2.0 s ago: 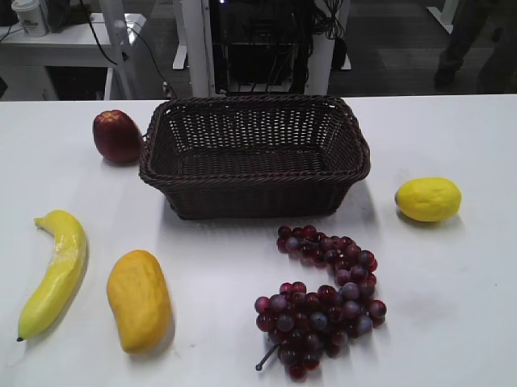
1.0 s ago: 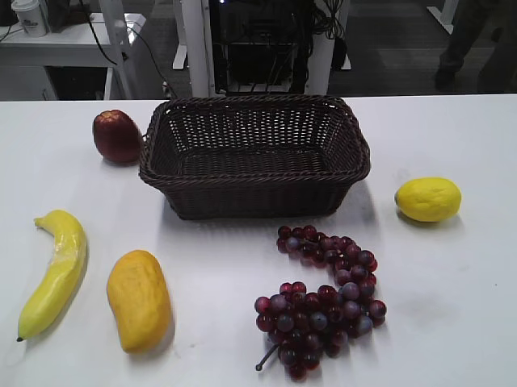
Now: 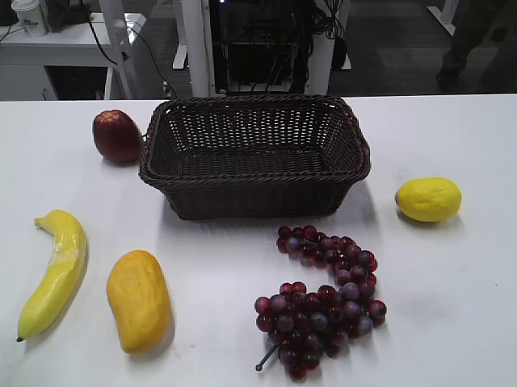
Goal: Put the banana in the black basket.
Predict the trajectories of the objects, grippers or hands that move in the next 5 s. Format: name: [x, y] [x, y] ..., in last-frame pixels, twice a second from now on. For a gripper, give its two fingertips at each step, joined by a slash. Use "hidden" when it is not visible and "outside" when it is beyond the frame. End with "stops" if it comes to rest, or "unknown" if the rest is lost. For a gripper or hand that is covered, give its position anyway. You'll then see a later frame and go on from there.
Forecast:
yellow banana: [57, 273] [57, 273] [57, 273] [57, 273] [57, 273] [54, 272] [39, 228] [23, 185] [11, 118] [86, 82] [166, 56]
robot's left gripper: outside outside/[3, 308] [2, 266]/[53, 274] [27, 274]/[76, 278] [40, 276]/[87, 278] [46, 276]/[83, 277] [35, 263]/[66, 268] [2, 208]/[34, 220] outside/[30, 144] [52, 68]/[80, 78] [168, 54]/[193, 59]

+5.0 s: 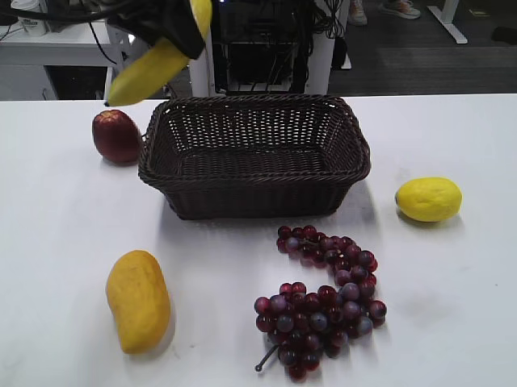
yellow banana: [166, 56] [216, 94] [232, 133] [233, 151] stops
robot's left gripper: [168, 54]/[193, 59] [232, 91]/[255, 99] [234, 125]/[256, 133] [224, 132]/[259, 143] [151, 114]/[187, 124] [85, 91]/[126, 95] [5, 126]/[49, 129] outside outside outside outside

